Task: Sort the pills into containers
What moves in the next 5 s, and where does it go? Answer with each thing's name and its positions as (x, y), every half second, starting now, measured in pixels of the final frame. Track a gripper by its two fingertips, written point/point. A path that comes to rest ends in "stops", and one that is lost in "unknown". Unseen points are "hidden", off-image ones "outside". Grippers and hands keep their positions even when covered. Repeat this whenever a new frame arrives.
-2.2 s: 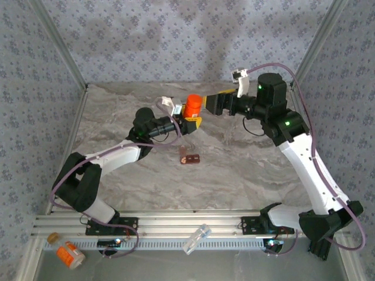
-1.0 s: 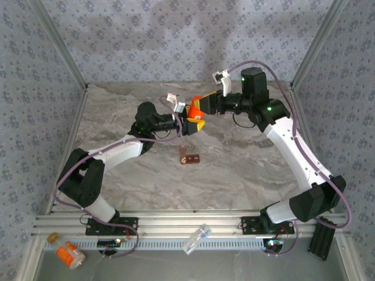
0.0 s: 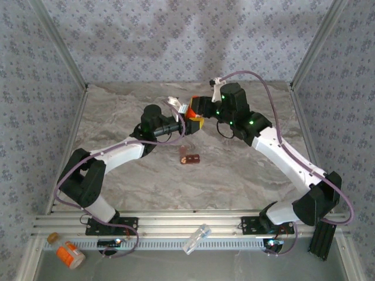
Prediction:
orange pill bottle: (193, 110) (194, 110) (194, 110) (195, 109) (195, 109) (193, 107) (192, 105) (194, 102) (197, 104) stops
robot's left gripper: (198, 113)/(204, 119) (197, 108)/(202, 115) (200, 112)/(202, 119) (202, 113)/(203, 121) (201, 113)/(203, 121) (198, 111)/(201, 118) (197, 110)/(201, 115) (199, 105)/(203, 111) (203, 106)/(205, 113) (202, 110)/(204, 118) (201, 111)/(203, 119)
robot's right gripper: (192, 102)/(201, 101) (195, 102)/(210, 101) (201, 100)/(213, 95) (195, 103)/(206, 98) (196, 103)/(202, 101) (192, 101)/(199, 99) (188, 100)/(200, 99) (197, 95)/(212, 94) (199, 88)/(210, 85) (195, 97)/(205, 95) (197, 99)/(204, 97)

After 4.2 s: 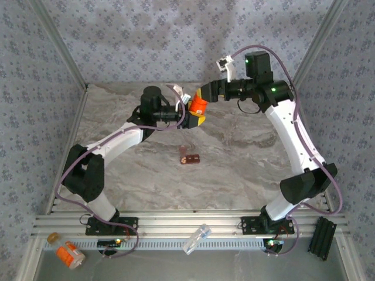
orange pill bottle: (198, 105) (197, 106) (196, 106) (195, 107) (193, 105) (192, 102) stops
robot's left gripper: (203, 110)/(205, 117) (201, 111)/(203, 119) (200, 112)/(202, 120) (198, 110)/(201, 117) (194, 109)/(199, 116) (194, 104)/(200, 112) (195, 103)/(199, 111) (197, 106)/(199, 114) stops
robot's right gripper: (198, 92)/(208, 90) (196, 98)/(205, 96) (197, 99)/(203, 98) (195, 97)/(202, 97) (191, 95)/(200, 97) (195, 90)/(209, 95) (203, 93)/(216, 91) (197, 98)/(207, 94) (193, 98)/(201, 95) stops

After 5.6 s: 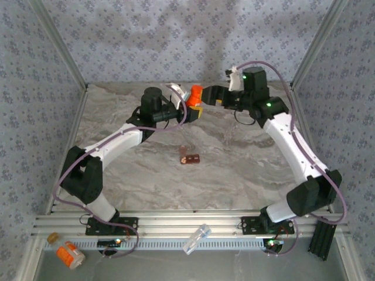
robot's right gripper: (201, 95)/(215, 98) (207, 84)/(219, 82) (194, 95)/(206, 91) (194, 96)/(203, 93) (193, 95)/(201, 95) (193, 96)/(202, 98) (203, 85)/(217, 91) (207, 85)/(220, 85) (194, 96)/(206, 92) (195, 97)/(202, 95) (192, 95)/(200, 95)

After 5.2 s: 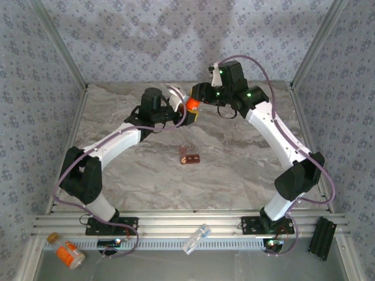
robot's left gripper: (192, 106)/(198, 113) (192, 104)/(198, 111) (193, 102)/(199, 110) (197, 98)/(200, 106) (200, 105)/(202, 112) (200, 106)/(202, 113) (200, 106)/(202, 113) (196, 106)/(201, 112) (196, 104)/(202, 111) (196, 100)/(201, 107) (201, 103)/(203, 110)
robot's right gripper: (192, 94)/(200, 96) (192, 91)/(202, 96) (209, 82)/(222, 90) (214, 79)/(226, 78) (199, 90)/(210, 85) (197, 93)/(206, 89) (198, 93)/(203, 91) (194, 93)/(202, 93) (195, 91)/(206, 94) (213, 78)/(225, 80) (202, 91)/(212, 86)

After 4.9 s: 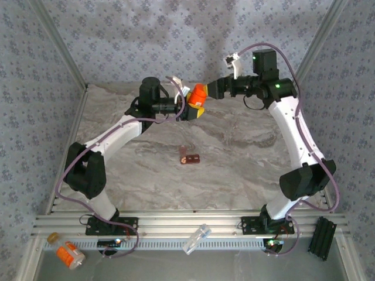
robot's left gripper: (201, 101)/(203, 109) (201, 105)/(203, 112) (201, 105)/(203, 112) (197, 108)/(203, 114) (197, 104)/(204, 110) (198, 101)/(204, 108) (201, 103)/(204, 110) (202, 104)/(204, 112) (200, 106)/(203, 112) (197, 106)/(203, 112) (197, 99)/(202, 106)
robot's right gripper: (204, 89)/(215, 84) (197, 95)/(206, 91) (198, 95)/(204, 92) (196, 97)/(204, 98) (196, 92)/(207, 96) (212, 80)/(226, 83) (204, 88)/(217, 83) (198, 94)/(208, 89) (197, 94)/(203, 92) (194, 92)/(203, 93) (196, 90)/(212, 92)

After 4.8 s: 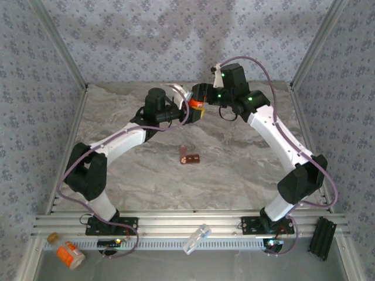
robot's right gripper: (193, 92)/(206, 94) (207, 86)/(219, 83) (197, 91)/(208, 87) (194, 94)/(203, 90) (195, 92)/(203, 90) (195, 94)/(202, 93) (197, 95)/(205, 97) (218, 84)/(232, 88) (206, 83)/(217, 80) (199, 92)/(208, 89) (197, 92)/(203, 90)

